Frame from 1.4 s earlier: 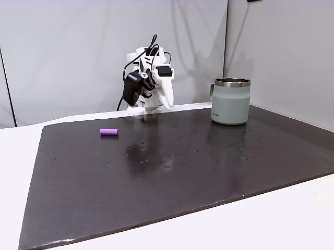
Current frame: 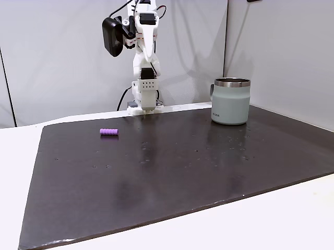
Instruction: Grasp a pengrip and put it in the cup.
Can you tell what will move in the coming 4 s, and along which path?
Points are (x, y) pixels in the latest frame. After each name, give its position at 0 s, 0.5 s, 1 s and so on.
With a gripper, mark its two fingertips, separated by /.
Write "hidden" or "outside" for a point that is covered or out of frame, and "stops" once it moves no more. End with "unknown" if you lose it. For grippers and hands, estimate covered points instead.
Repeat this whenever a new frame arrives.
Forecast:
purple pen grip: (109, 132) (109, 132) (109, 132) (109, 132) (110, 130) (112, 129) (128, 90) (195, 67) (224, 69)
white robot gripper: (149, 57)/(149, 61) (122, 74)/(125, 77) (111, 103)/(116, 101) (106, 125)/(114, 118) (108, 129)/(114, 123) (110, 132)/(113, 127) (126, 93)/(129, 91) (197, 69)/(193, 67) (228, 71)/(221, 70)

